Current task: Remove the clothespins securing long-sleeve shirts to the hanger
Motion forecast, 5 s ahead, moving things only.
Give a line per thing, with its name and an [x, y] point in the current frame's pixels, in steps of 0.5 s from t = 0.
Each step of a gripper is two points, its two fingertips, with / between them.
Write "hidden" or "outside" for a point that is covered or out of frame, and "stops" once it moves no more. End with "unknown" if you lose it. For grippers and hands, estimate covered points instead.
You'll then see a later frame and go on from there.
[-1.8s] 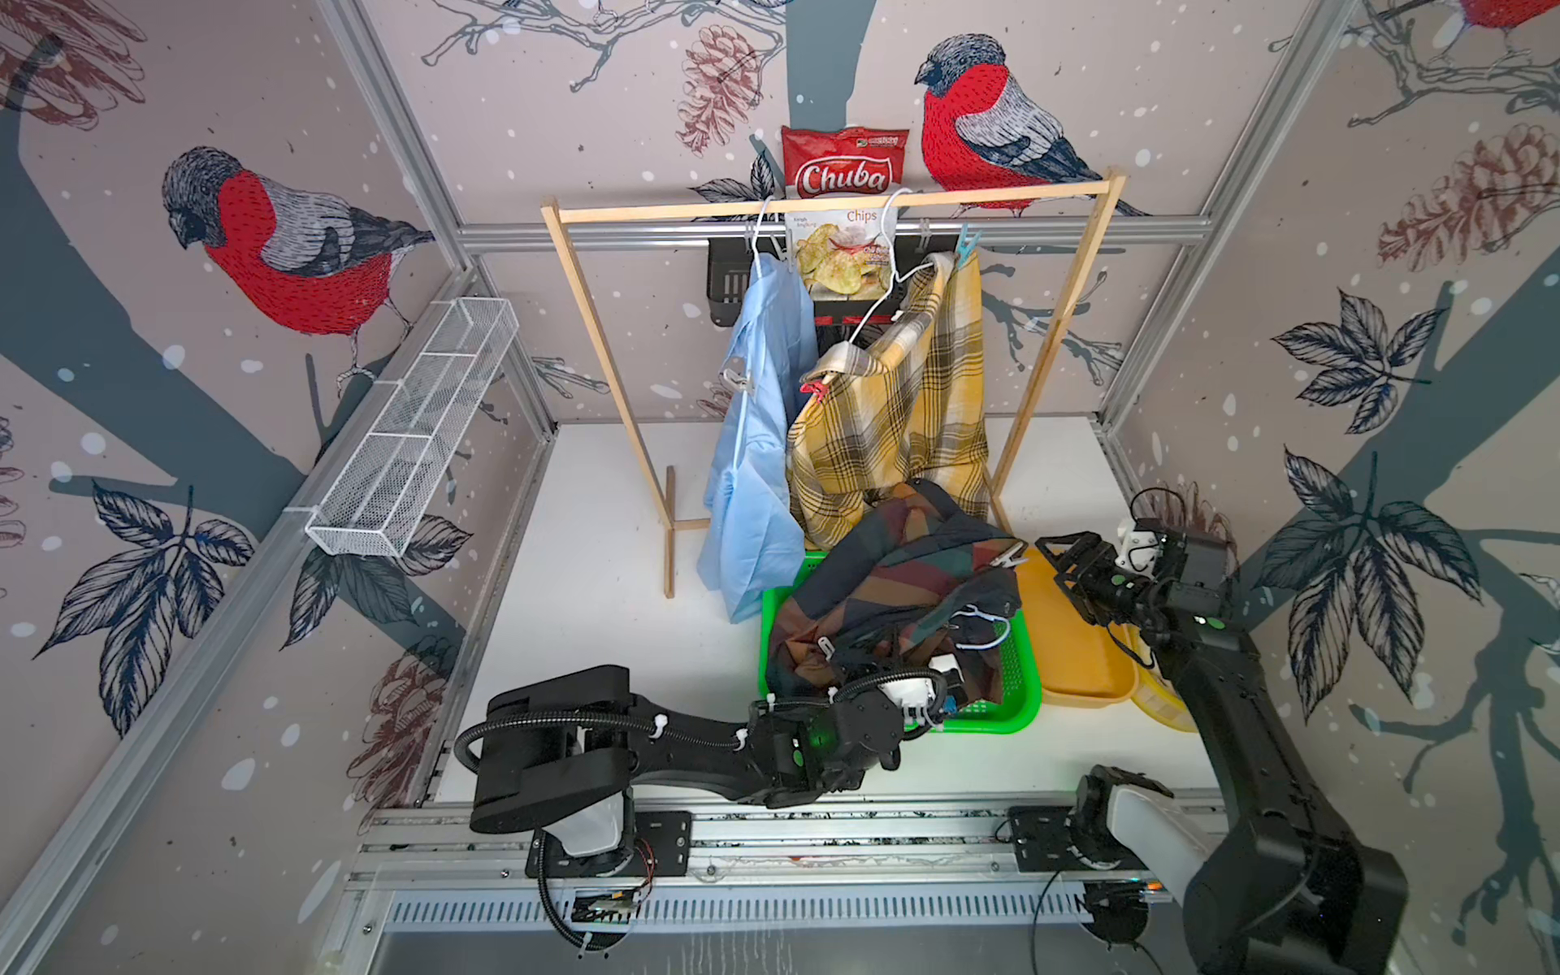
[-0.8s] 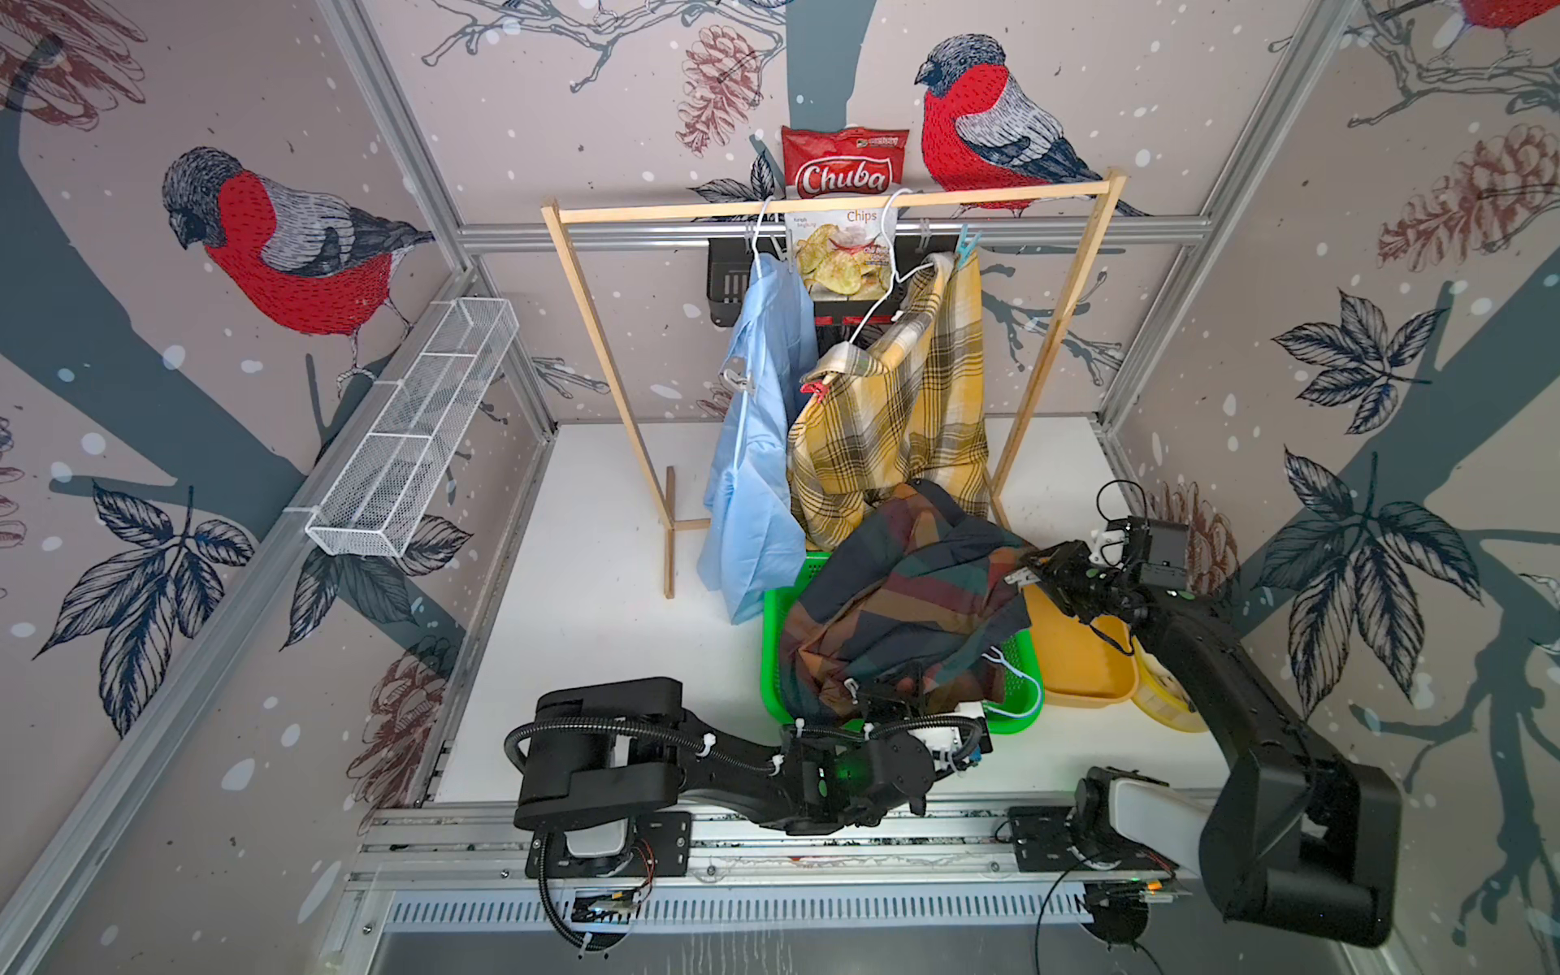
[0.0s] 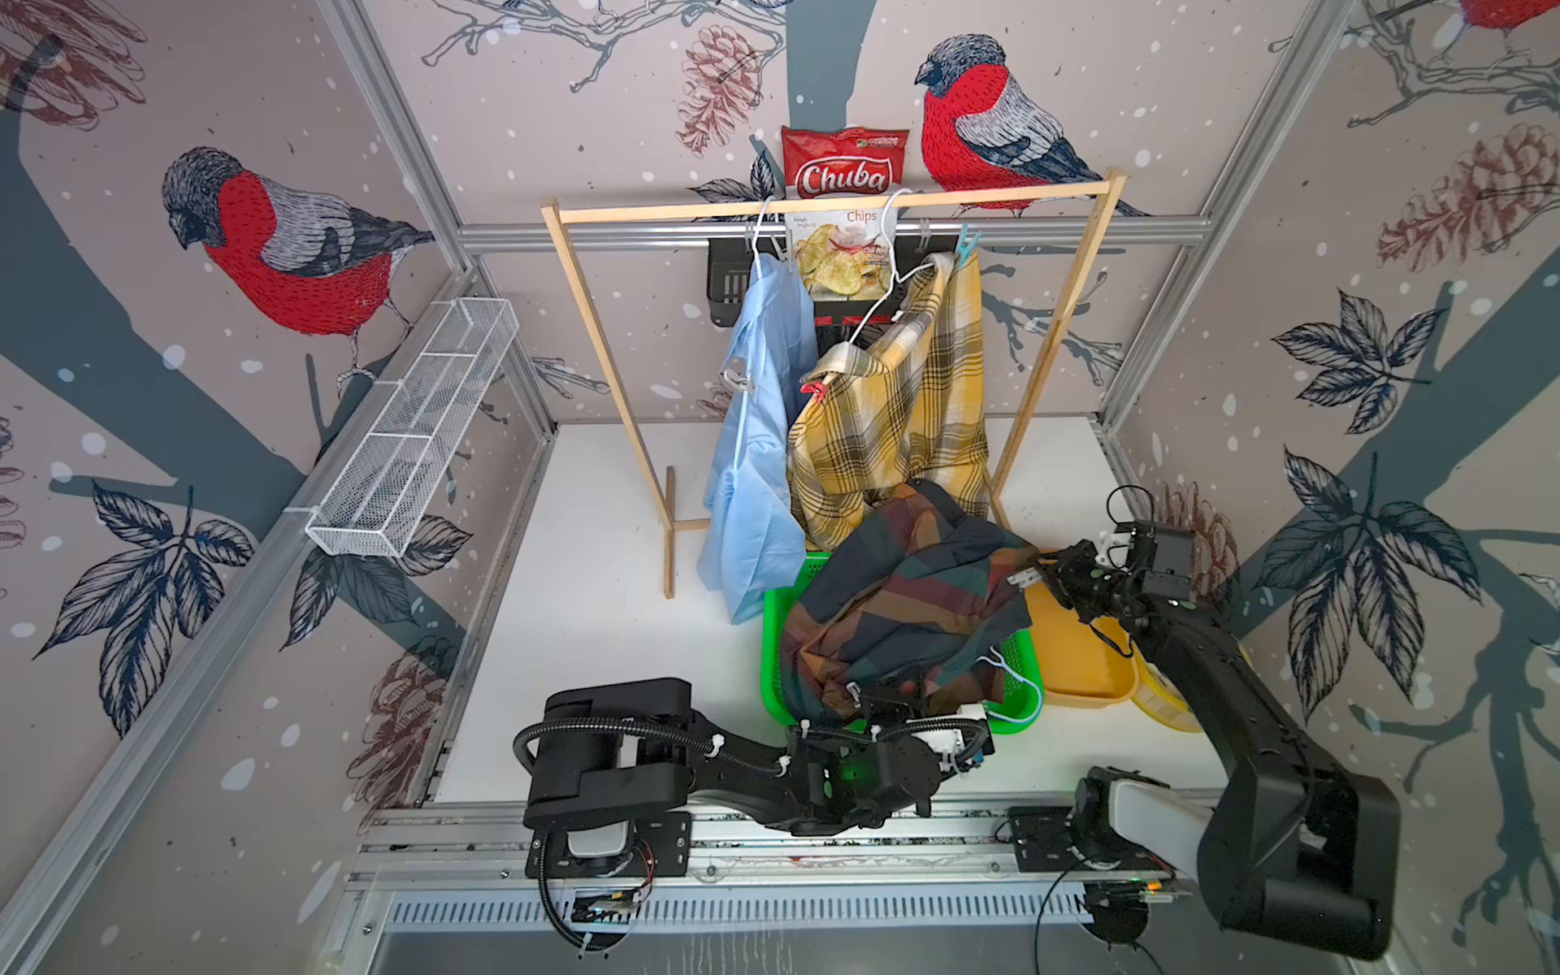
light blue wire hanger: [943, 639] [943, 639] [947, 632] [943, 607] [933, 590] stops
grey clothespin: [1024, 578] [1059, 593] [1072, 603] hidden hidden hidden hidden hidden hidden hidden hidden
grey clothespin: [853, 692] [855, 692] [856, 687] hidden hidden hidden hidden hidden hidden hidden [869, 648]
robot's left gripper: [918, 668]/[918, 670] [918, 667]/[919, 669] [921, 665]/[921, 667] [910, 607]/[912, 609] [902, 599]/[903, 601] [906, 607]/[908, 609] [905, 594]/[915, 606] [873, 567]/[916, 608] [842, 613]/[882, 642] [846, 627]/[874, 644] [855, 636]/[865, 642]
robot's right gripper: [1032, 558]/[1036, 567] [1092, 576]/[1096, 585] [1081, 564]/[1098, 603] [1024, 539]/[1055, 559] [965, 557]/[994, 559] [944, 538]/[963, 539] [953, 525]/[957, 525] stops

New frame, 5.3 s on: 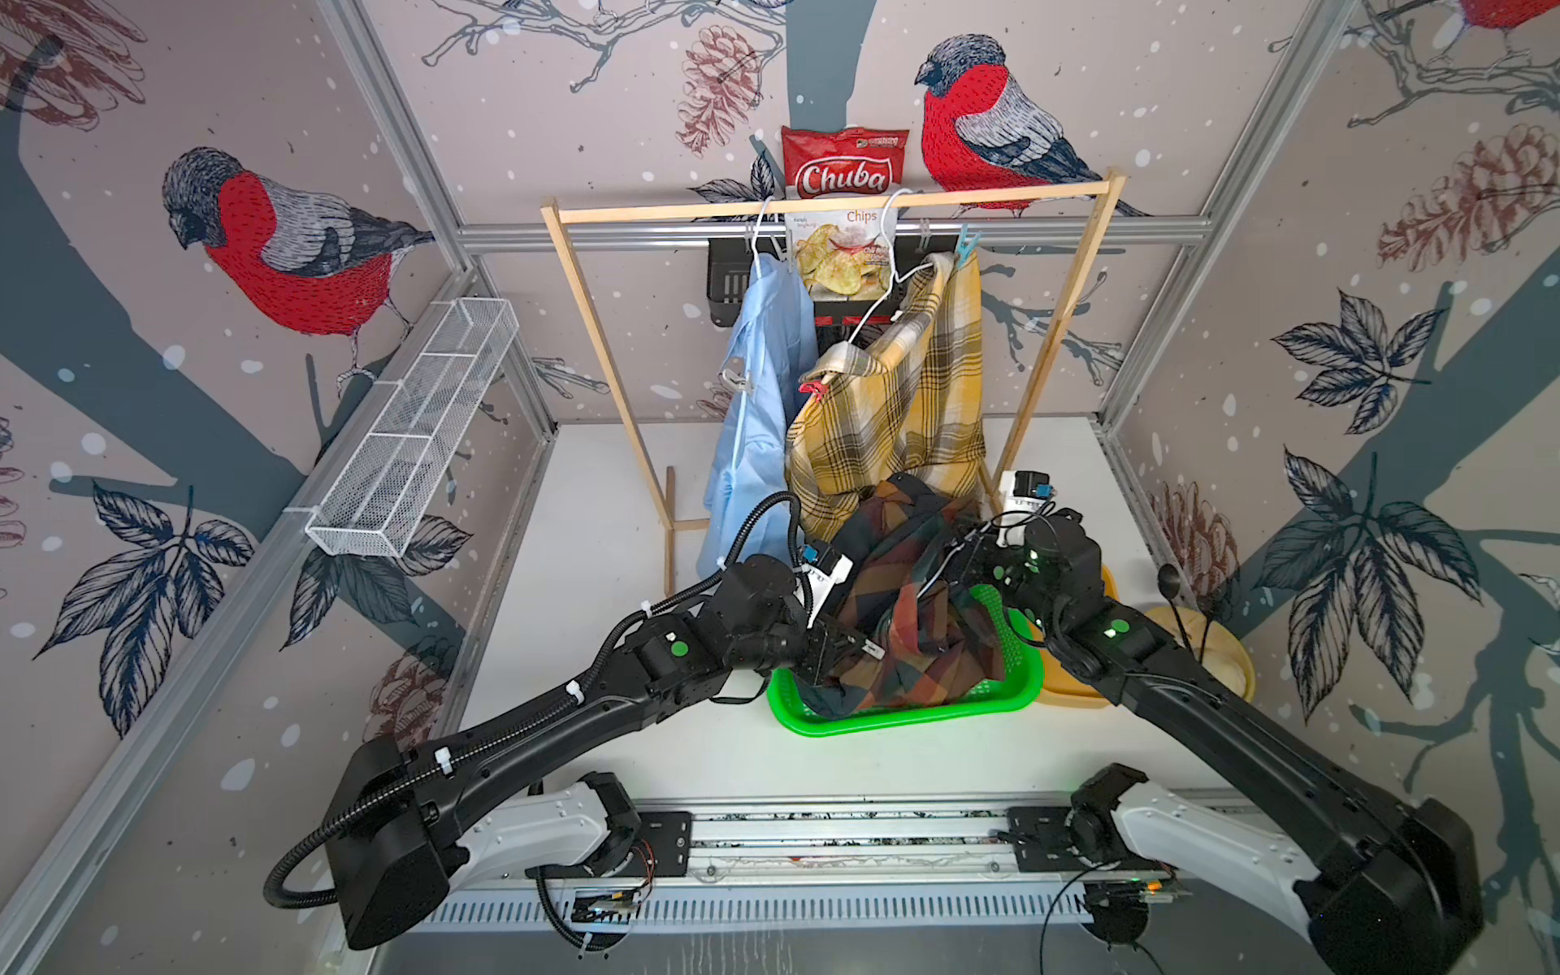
light blue wire hanger: [931, 585] [929, 585] [924, 589] [920, 594] [917, 597] [919, 597] [918, 597] [908, 596] [895, 595] [877, 592] [873, 592]
grey clothespin: [870, 648] [860, 634] [861, 625] [862, 616] [862, 608] [860, 604] [861, 601] [853, 585] [829, 556] hidden hidden
robot's left gripper: [856, 636]/[862, 640] [847, 622]/[852, 624] [850, 607]/[855, 610] [853, 604]/[858, 607] [851, 599]/[856, 602] [848, 594]/[853, 597] [849, 593]/[854, 596] [856, 582]/[861, 585] [818, 550]/[823, 551] [779, 552]/[784, 553] [777, 556]/[782, 557]
robot's right gripper: [953, 522]/[956, 523] [948, 554]/[1000, 566] [970, 579]/[1020, 600] [923, 601]/[981, 616] [921, 624]/[981, 648] [934, 628]/[997, 654] [926, 652]/[993, 671] [890, 622]/[944, 634] [851, 597]/[901, 607] [819, 609]/[877, 607] [825, 610]/[889, 597]

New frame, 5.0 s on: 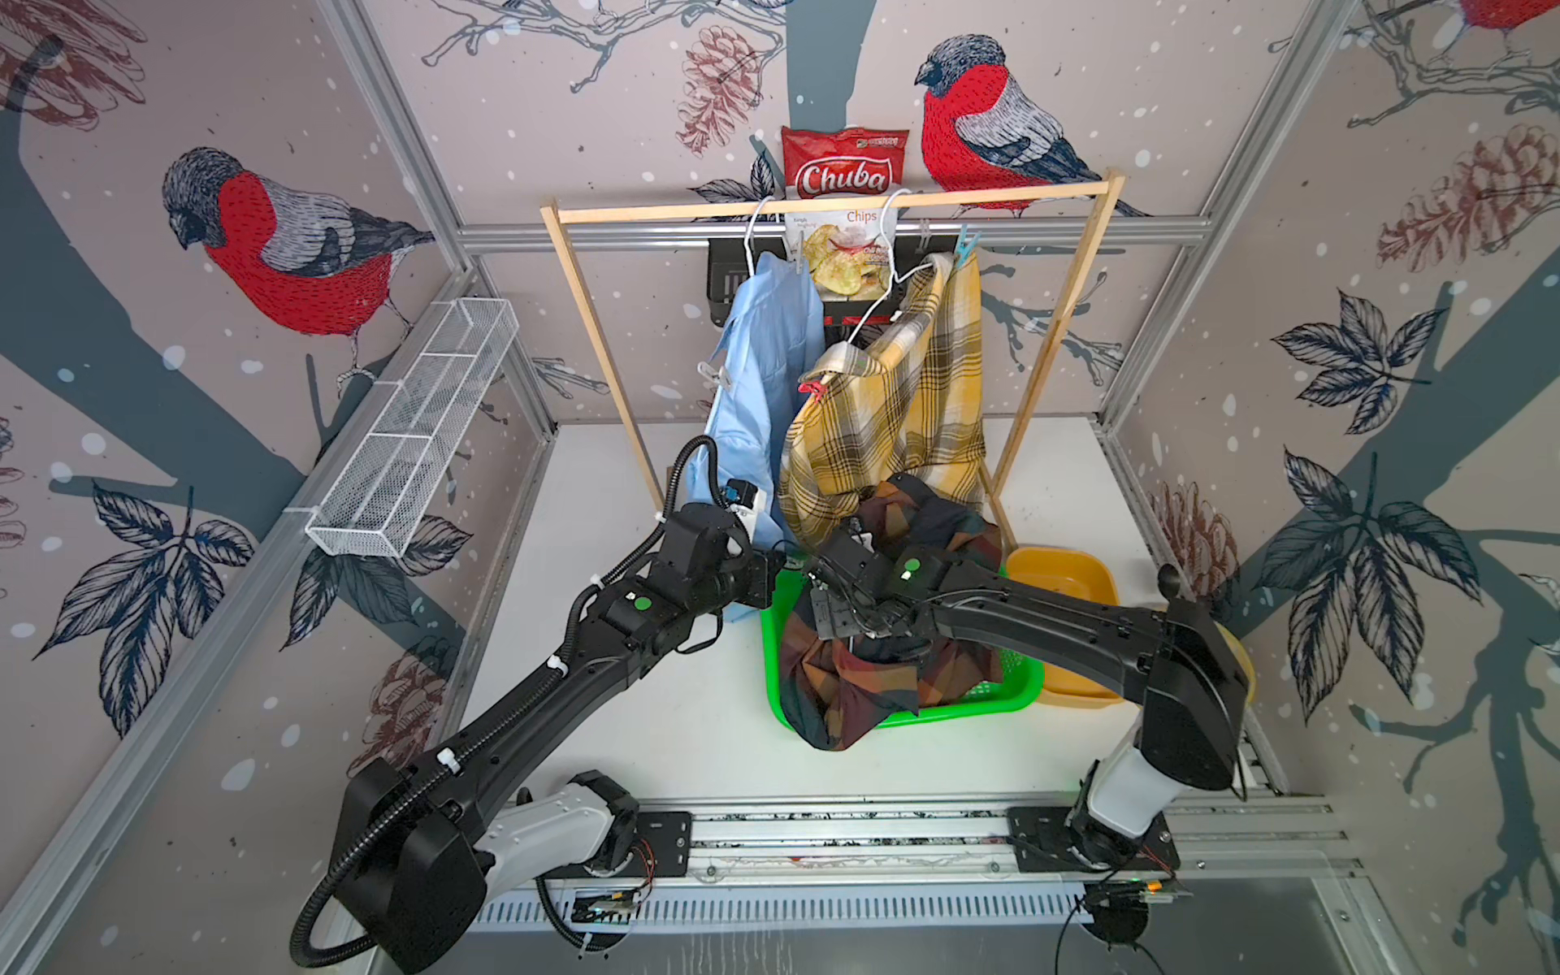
grey clothespin: hidden [814, 553] [839, 546] [848, 544] [848, 544] [851, 546] [856, 544] [918, 556] [990, 588] [1048, 614] [1048, 614]
robot's left gripper: [777, 556]/[782, 557] [787, 550]/[792, 551] [847, 542]/[849, 543] [858, 545]/[860, 546] [857, 545]/[859, 546] [854, 544]/[858, 545] [843, 542]/[857, 544] [825, 537]/[844, 542] [837, 564]/[859, 571] [847, 583]/[863, 588] [847, 570]/[866, 572]
robot's right gripper: [825, 610]/[889, 597] [857, 566]/[915, 566] [866, 539]/[897, 540] [865, 545]/[879, 547] [867, 549]/[875, 551] [868, 551]/[872, 553] [873, 546]/[876, 548] [983, 525]/[988, 530] [1051, 599]/[1062, 615] [1050, 554]/[1078, 586] [1049, 549]/[1083, 580]

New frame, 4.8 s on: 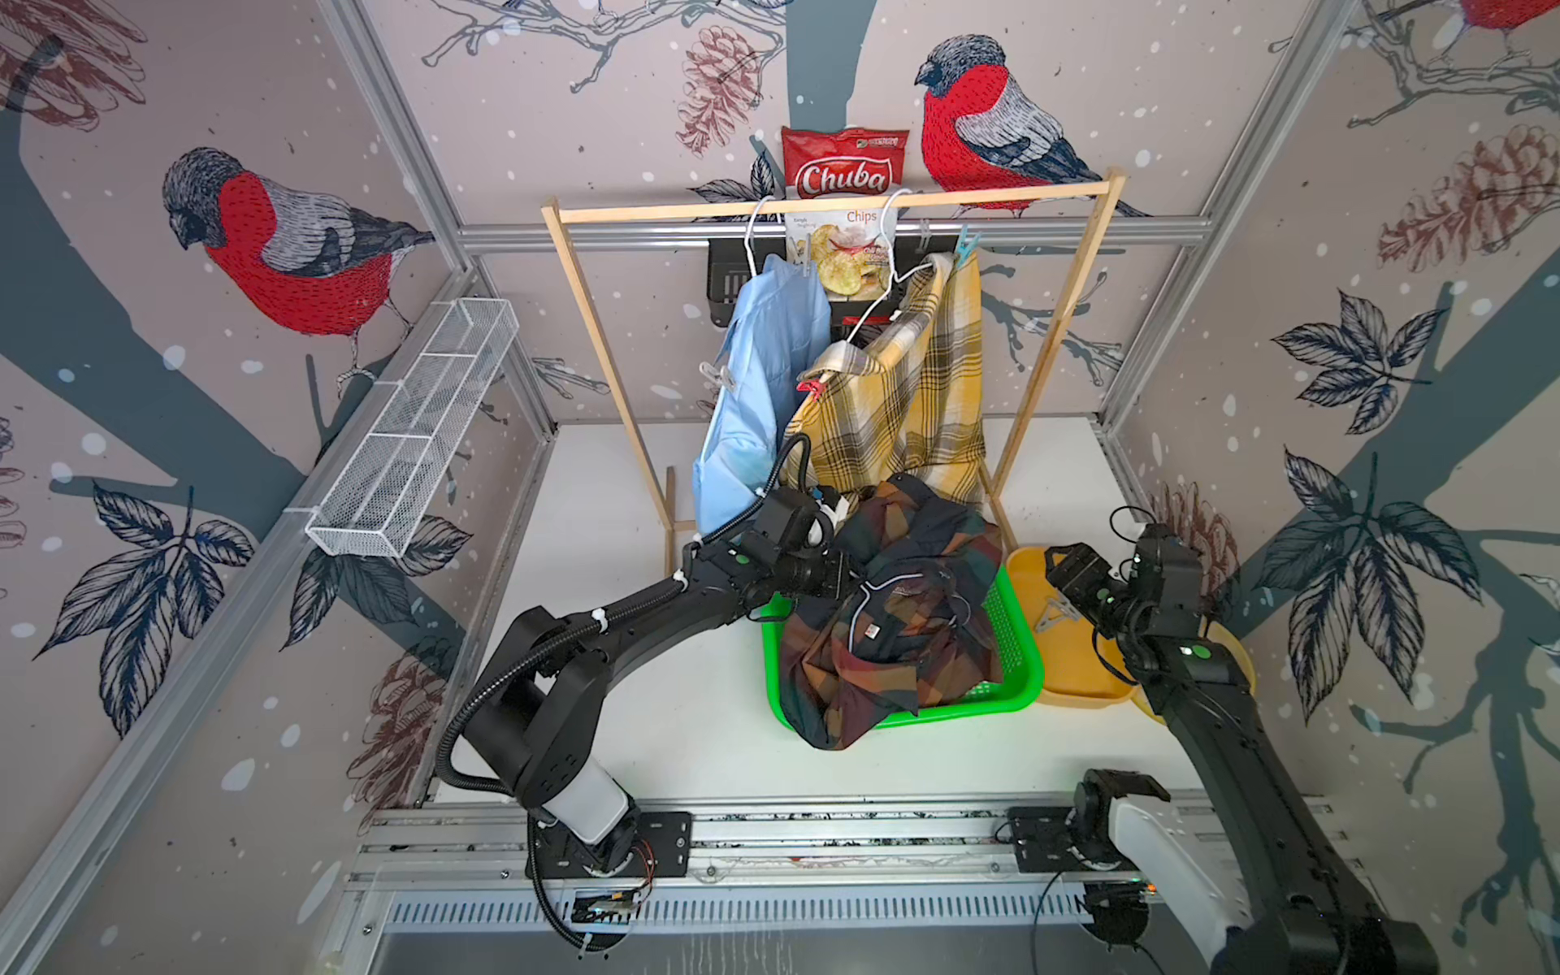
dark plaid shirt: [890, 614] [890, 614] [890, 614] [891, 611] [894, 606] [884, 606] [874, 607] [867, 608] stops
light blue wire hanger: [895, 587] [895, 587] [895, 587] [896, 586] [900, 583] [893, 586] [884, 589] [864, 597] [843, 604] [847, 588] [852, 575]
robot's left gripper: [850, 573]/[867, 575] [846, 565]/[869, 568] [841, 581]/[867, 581] [847, 571]/[867, 570] [865, 549]/[867, 548] [879, 547]/[881, 548] [883, 548]/[885, 549] [856, 560]/[857, 561] [827, 553]/[829, 554] [843, 530]/[844, 531] [822, 513]/[824, 514]
robot's right gripper: [1048, 551]/[1079, 581] [1043, 552]/[1077, 583] [1037, 550]/[1076, 585] [1030, 549]/[1071, 582] [1023, 552]/[1063, 583] [947, 581]/[1001, 591] [926, 599]/[968, 603] [979, 559]/[983, 560] [958, 565]/[962, 567] [952, 571]/[955, 572] [966, 567]/[970, 568]

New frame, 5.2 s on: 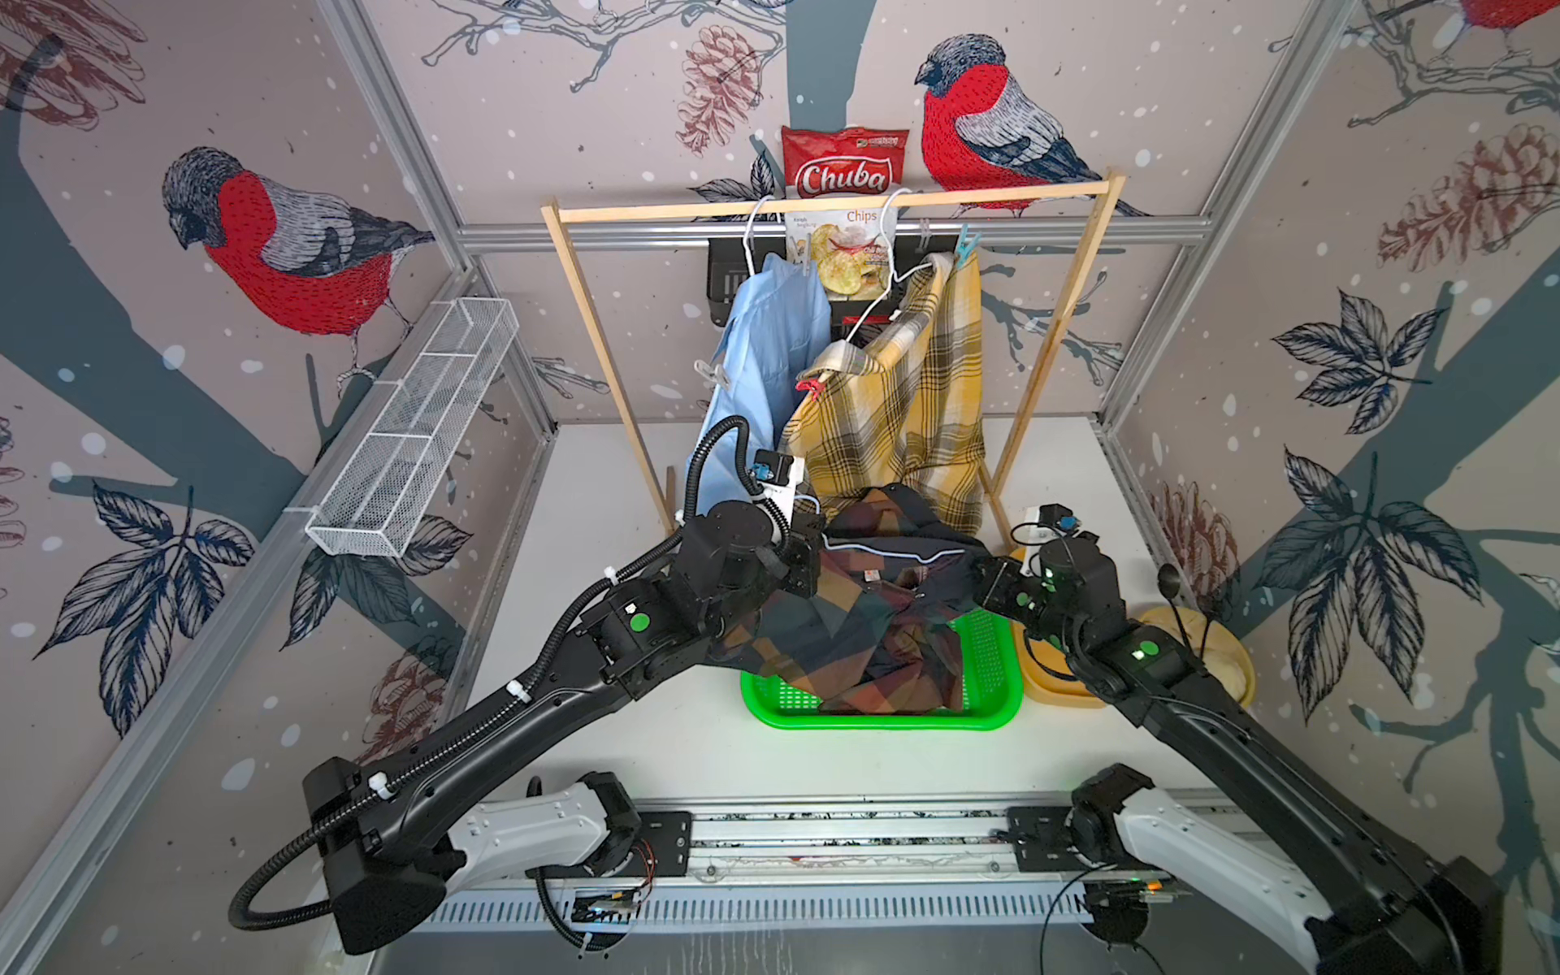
light blue wire hanger: [856, 570] [874, 546] [897, 520] [928, 487] [885, 444] [856, 517] [856, 522] [862, 524] [867, 525] [918, 512] [1017, 449]
robot's left gripper: [818, 517]/[820, 518] [809, 507]/[811, 507] [844, 472]/[846, 472] [892, 426]/[893, 427] [810, 389]/[811, 389] [799, 454]/[800, 454] [802, 458]/[803, 459] [804, 459]/[805, 460] [805, 464]/[806, 465] [786, 460]/[812, 468] [772, 479]/[803, 487]
robot's right gripper: [974, 562]/[978, 563] [961, 570]/[964, 571] [931, 593]/[955, 600] [935, 568]/[980, 579] [944, 558]/[984, 556] [976, 510]/[1010, 502] [976, 497]/[984, 488] [976, 493]/[979, 490] [978, 486]/[979, 485] [1026, 480]/[1028, 479] [1148, 464]/[1151, 464]

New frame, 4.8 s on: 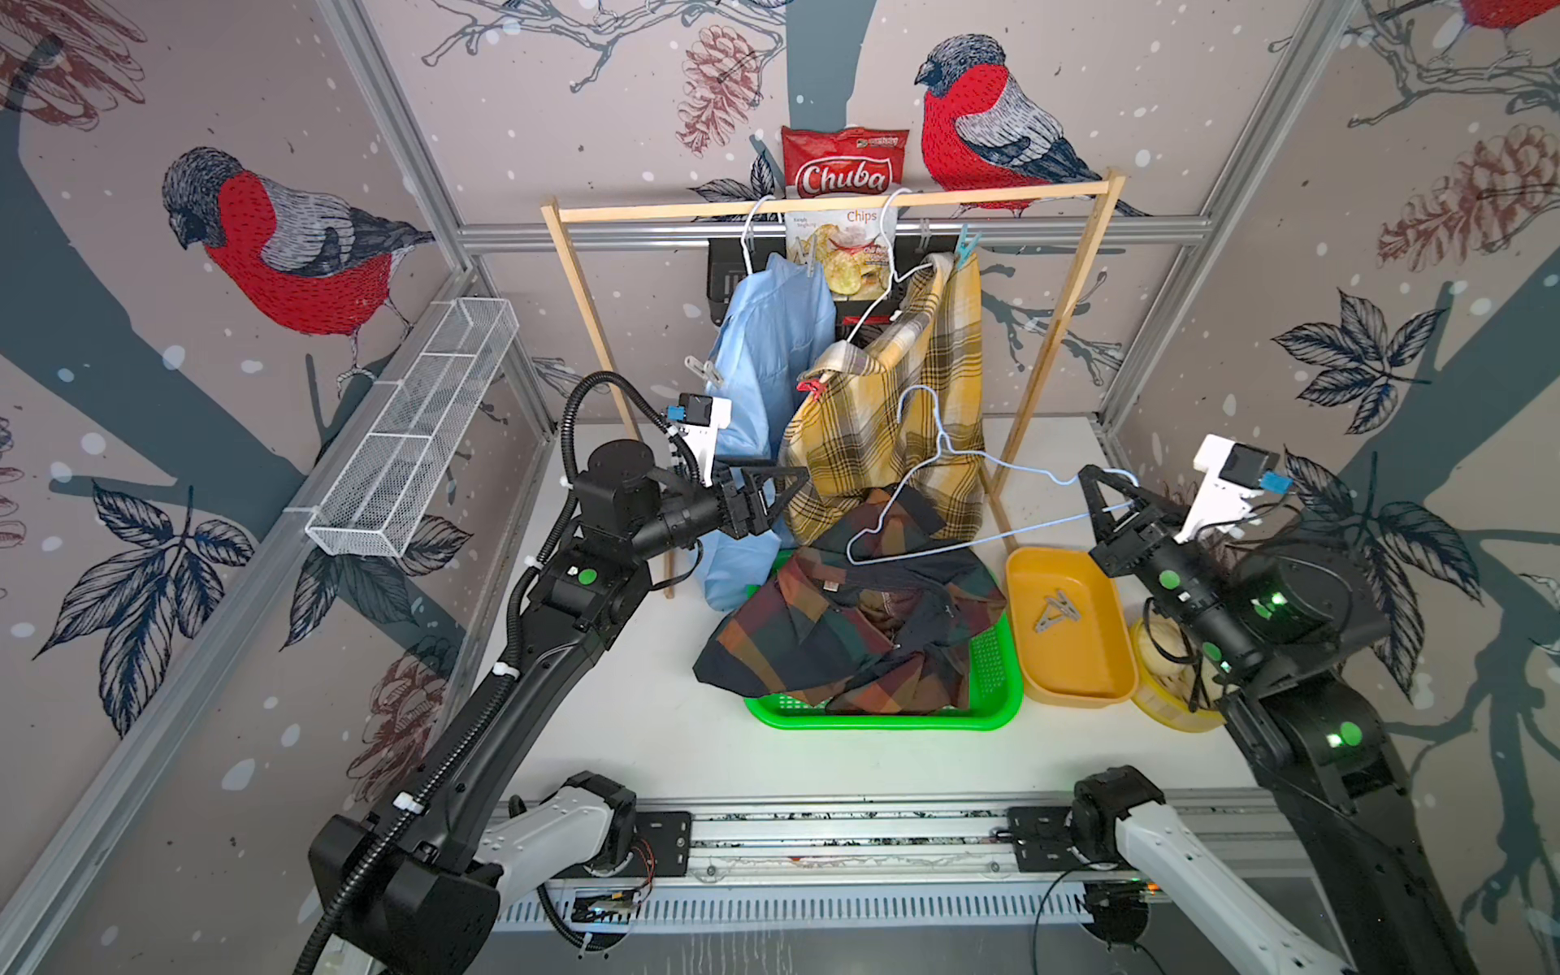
light blue wire hanger: [973, 495] [1067, 396] [1124, 306] [1119, 275] [1110, 303] [1105, 318] [1100, 331] [1096, 335] [1084, 331] [1054, 313] [1085, 332]
robot's left gripper: [775, 465]/[805, 473] [778, 509]/[808, 516] [800, 555]/[829, 565] [802, 558]/[829, 568] [802, 559]/[829, 568] [799, 535]/[837, 558] [744, 630]/[787, 644] [779, 629]/[788, 630] [838, 629]/[841, 630] [813, 600]/[857, 614] [705, 624]/[761, 620]
robot's right gripper: [1083, 468]/[1086, 468] [1183, 424]/[1186, 425] [1282, 288]/[1286, 289] [1221, 263]/[1225, 264] [1190, 293]/[1222, 299] [1128, 376]/[1200, 399] [1002, 535]/[1056, 554] [951, 561]/[994, 573] [908, 587]/[944, 592] [905, 626]/[941, 635] [905, 579]/[954, 589]

